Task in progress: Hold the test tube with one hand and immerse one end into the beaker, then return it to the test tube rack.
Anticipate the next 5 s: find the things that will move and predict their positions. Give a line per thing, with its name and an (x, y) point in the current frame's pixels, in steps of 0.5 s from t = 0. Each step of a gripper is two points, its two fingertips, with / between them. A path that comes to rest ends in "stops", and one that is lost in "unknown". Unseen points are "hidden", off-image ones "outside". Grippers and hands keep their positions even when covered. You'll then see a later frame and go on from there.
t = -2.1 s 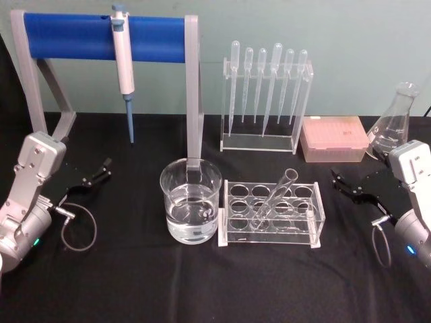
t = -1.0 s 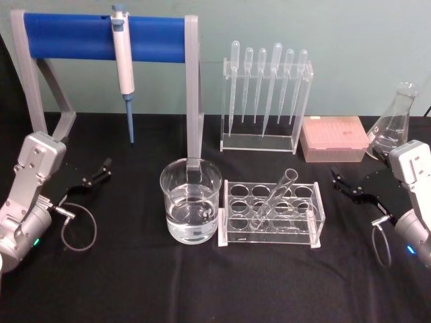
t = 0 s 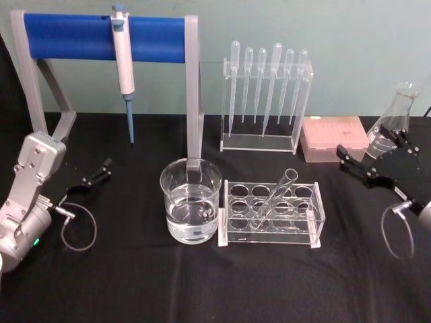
glass test tube: (273, 199) (273, 199) (273, 199) (273, 199) (273, 199) (274, 199) (275, 196) (276, 194) (277, 181) (279, 165) (282, 151)
robot's right gripper: (340, 152)/(381, 131) (321, 209)/(349, 178) (299, 216)/(320, 183) (276, 209)/(295, 176) (262, 204)/(282, 170) (264, 200)/(281, 172) (269, 192)/(277, 180) (272, 189)/(277, 181) (273, 175)/(278, 166) (273, 149)/(277, 138) (277, 128)/(281, 117)

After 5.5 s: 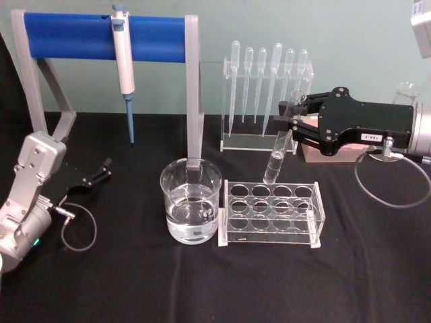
glass test tube: (284, 137) (284, 137) (284, 137) (284, 137) (284, 137) (284, 137) (284, 137) (281, 134) (267, 119) (238, 129) (214, 148)
robot's right gripper: (278, 125)/(282, 114) (279, 125)/(282, 114) (279, 125)/(282, 114) (278, 125)/(282, 114) (278, 125)/(282, 114) (278, 125)/(282, 114) (278, 125)/(282, 114) (278, 125)/(282, 114) (260, 106)/(263, 95) (210, 94)/(213, 83) (194, 129)/(197, 118)

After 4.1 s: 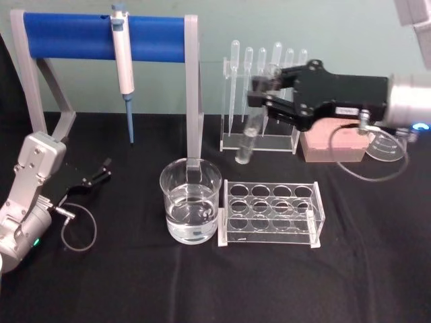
glass test tube: (257, 114) (233, 133) (209, 152) (198, 168) (197, 182) (196, 187) stops
robot's right gripper: (252, 101)/(256, 90) (203, 98)/(206, 88) (193, 133)/(196, 123) (190, 162)/(193, 152) (187, 173)/(190, 163) (188, 181)/(191, 171) stops

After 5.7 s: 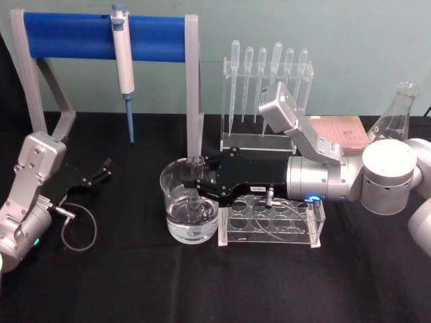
glass test tube: (195, 190) (195, 190) (195, 190) (195, 190) (195, 190) (195, 190) (195, 190) (195, 190) (195, 190) (194, 189) (194, 181)
robot's right gripper: (187, 183)/(190, 173) (187, 183)/(190, 173) (187, 183)/(190, 173) (187, 183)/(190, 173) (187, 183)/(190, 173) (187, 183)/(190, 173) (187, 183)/(190, 173) (187, 183)/(190, 173) (187, 183)/(190, 173) (187, 183)/(190, 173) (181, 174)/(184, 163)

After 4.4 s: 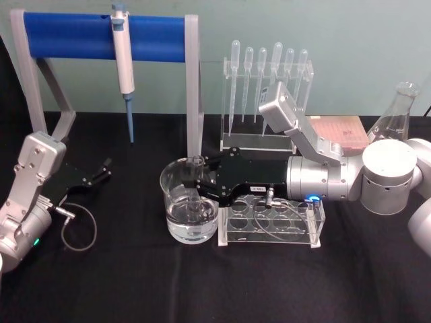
glass test tube: (195, 190) (191, 185) (208, 165) (225, 145) (249, 141) (272, 157) (276, 165) (275, 171) (274, 181) (273, 187) (271, 193)
robot's right gripper: (187, 183)/(190, 173) (183, 178)/(186, 168) (182, 147)/(185, 135) (198, 122)/(201, 109) (244, 132)/(248, 118) (266, 150)/(270, 138) (269, 155)/(274, 143) (268, 162)/(273, 151) (267, 173)/(272, 163) (268, 178)/(273, 168) (265, 185)/(270, 175)

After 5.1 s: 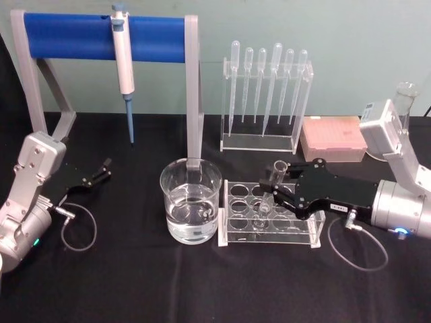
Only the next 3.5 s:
robot's right gripper: (264, 186)/(269, 177) (264, 188)/(269, 178) (258, 191)/(271, 165) (274, 154)/(304, 115) (311, 137)/(353, 118) (313, 149)/(355, 134) stops

